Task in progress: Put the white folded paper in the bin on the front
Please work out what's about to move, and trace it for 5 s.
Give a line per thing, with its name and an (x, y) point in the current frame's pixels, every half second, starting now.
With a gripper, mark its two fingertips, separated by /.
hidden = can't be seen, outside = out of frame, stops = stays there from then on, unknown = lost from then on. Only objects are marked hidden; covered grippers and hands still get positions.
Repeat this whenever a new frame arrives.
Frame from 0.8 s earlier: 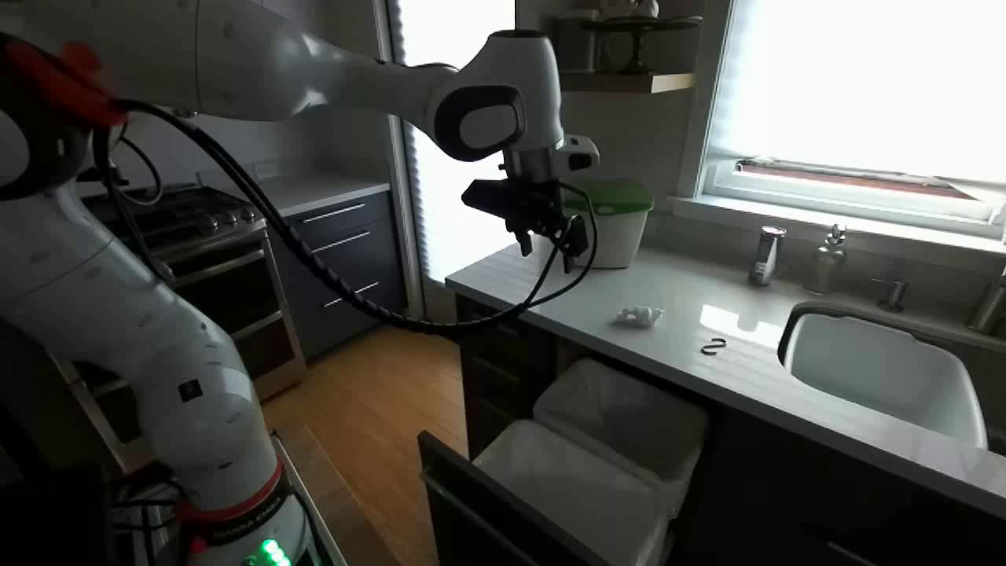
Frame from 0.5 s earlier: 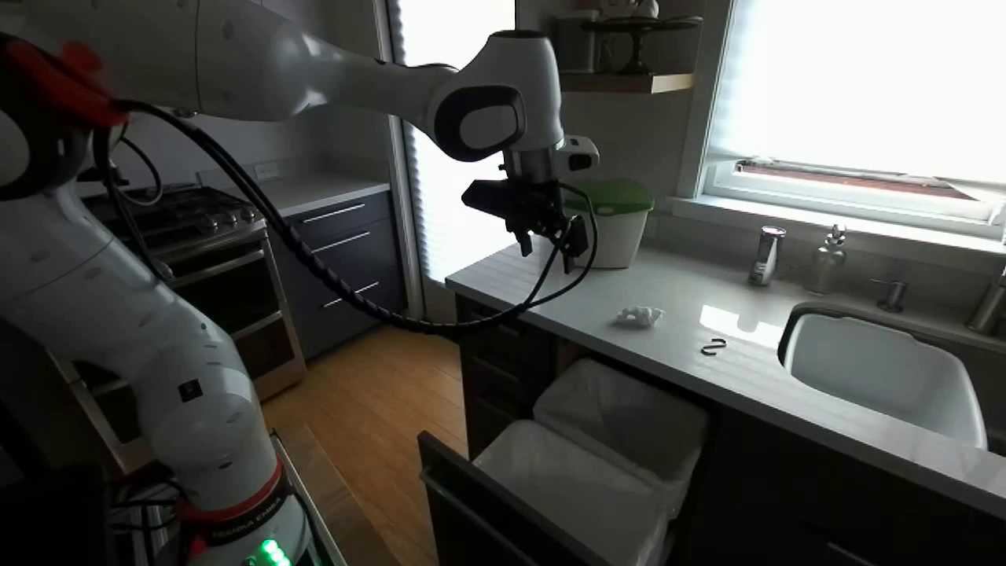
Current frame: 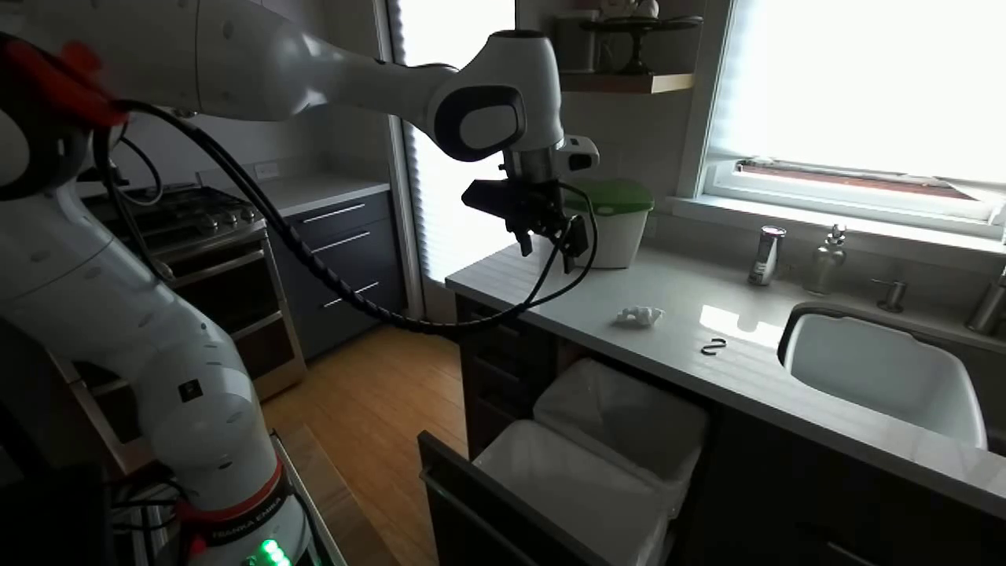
gripper: (570, 271)/(530, 256) (570, 271)/(530, 256) (575, 269)/(536, 254) (611, 288)/(578, 269) (635, 298)/(614, 273) (641, 302)/(626, 276) (643, 303)/(629, 277) (641, 308)/(628, 282) (643, 315)/(636, 297) (643, 314)/(642, 311) (626, 312)/(626, 312)

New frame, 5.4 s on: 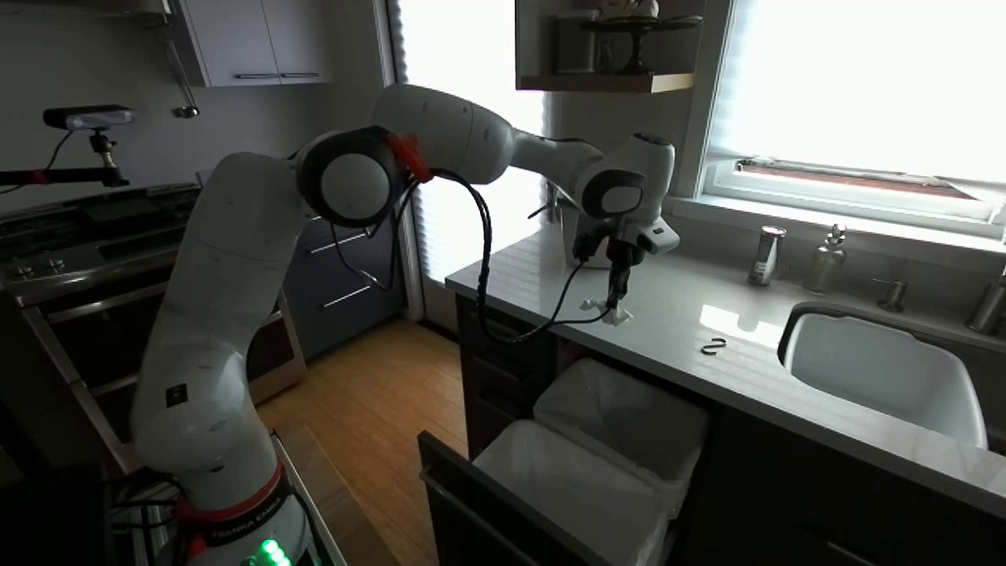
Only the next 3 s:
white crumpled paper: (610, 311) (578, 352) (552, 409) (550, 448) hidden hidden hidden
gripper: (612, 308)/(612, 308) (580, 344)/(580, 344) (548, 407)/(549, 407) (554, 440)/(564, 430) (565, 404)/(577, 379) (553, 338)/(548, 317) (551, 312)/(528, 295)

